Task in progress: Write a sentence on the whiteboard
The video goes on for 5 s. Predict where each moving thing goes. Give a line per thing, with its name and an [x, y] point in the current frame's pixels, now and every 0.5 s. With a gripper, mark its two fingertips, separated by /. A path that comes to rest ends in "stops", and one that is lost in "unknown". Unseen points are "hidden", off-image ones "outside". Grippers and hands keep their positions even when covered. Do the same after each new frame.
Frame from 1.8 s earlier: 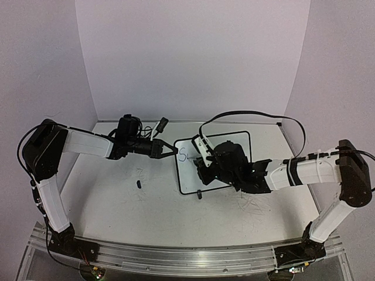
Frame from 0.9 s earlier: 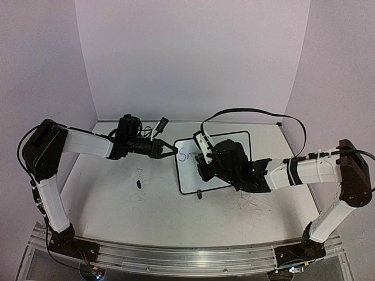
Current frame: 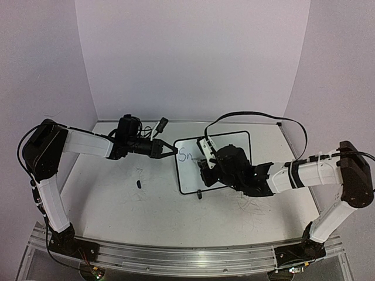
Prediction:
white marker pen: [202, 163] [202, 159] [202, 158] [204, 159] [205, 161] [206, 159] stops
robot's right gripper: [200, 163]/[201, 162] [200, 160]/[201, 159] [201, 157]/[202, 156] [202, 159]/[204, 158] [203, 162]/[204, 161] [203, 162]/[204, 161] [205, 154]/[207, 154] [204, 154]/[206, 154] [205, 154]/[206, 154] [205, 157]/[206, 156] [205, 158]/[206, 157]

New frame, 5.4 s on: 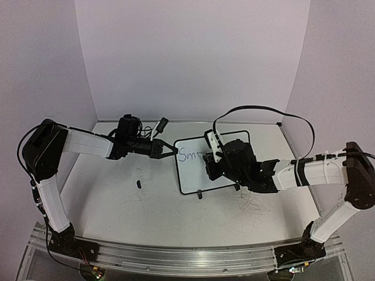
white marker pen: [207, 157] [207, 157] [207, 162] [208, 161] [212, 150] [210, 150] [210, 152] [210, 155] [212, 159] stops
robot's right gripper: [205, 157]/[206, 156] [205, 157]/[206, 156] [205, 162]/[207, 161] [206, 161]/[208, 160] [210, 151]/[211, 150] [207, 151]/[209, 150] [207, 151]/[209, 150] [208, 155]/[209, 154] [208, 161]/[210, 161] stops

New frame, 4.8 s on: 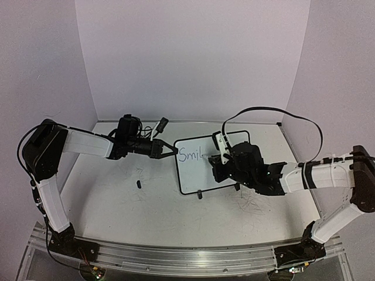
white marker pen: [213, 159] [214, 159] [214, 158] [214, 155] [213, 156] [214, 160] [218, 160] [224, 154] [226, 150] [224, 151] [220, 155]
robot's right gripper: [210, 160]/[211, 159] [211, 159]/[212, 159] [213, 158]/[214, 157] [212, 154]/[213, 154] [210, 155]/[212, 155] [211, 160]/[213, 159] [214, 162]/[216, 161] [225, 149]/[226, 149] [225, 148]/[226, 148] [223, 150]/[224, 150] [221, 154]/[222, 153]

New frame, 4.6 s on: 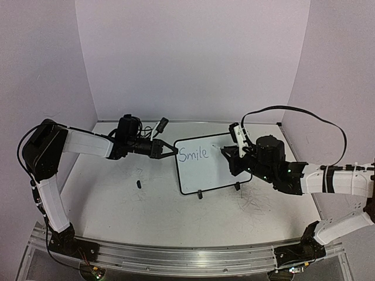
white marker pen: [224, 151] [219, 156] [218, 157] [221, 158] [221, 158] [220, 159] [220, 162] [225, 151] stops
robot's right gripper: [223, 150]/[224, 150] [218, 156]/[219, 155] [217, 157]/[218, 156] [219, 159]/[220, 158] [218, 159]/[219, 158] [218, 159]/[220, 158] [218, 162]/[219, 161] [226, 145]/[227, 144] [223, 151]/[224, 150] stops

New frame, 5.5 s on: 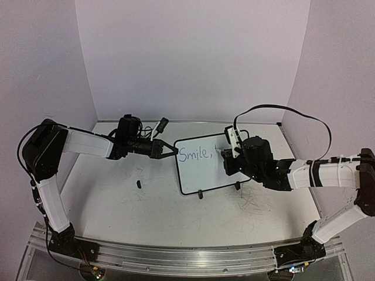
white marker pen: [225, 153] [225, 156] [226, 155] [228, 153] [229, 150] [229, 150] [229, 152] [229, 155] [232, 153] [233, 149] [233, 148]
robot's right gripper: [223, 153]/[225, 153] [223, 157]/[225, 156] [226, 155]/[228, 154] [226, 149]/[227, 149] [227, 150]/[228, 150] [227, 150]/[229, 149] [227, 152]/[228, 152] [227, 155]/[228, 154] [231, 155]/[232, 155] [231, 149]/[232, 149] [230, 146]/[232, 145]

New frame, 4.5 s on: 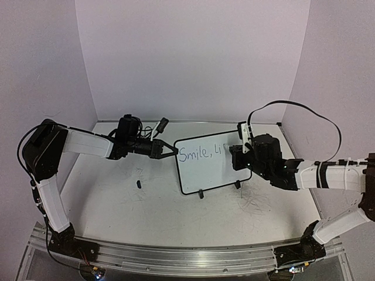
white marker pen: [233, 149] [233, 148] [232, 147] [232, 147] [232, 153] [233, 158] [232, 155] [231, 152] [235, 147] [243, 140] [235, 149]
robot's right gripper: [231, 149]/[232, 149] [230, 146]/[232, 145] [230, 146]/[232, 146] [230, 147]/[231, 147] [229, 151]/[231, 151] [230, 160]/[231, 160] [232, 150]/[233, 150] [228, 150]/[230, 150] [230, 150]/[231, 149] [238, 143]/[239, 142] [233, 150]/[234, 149]

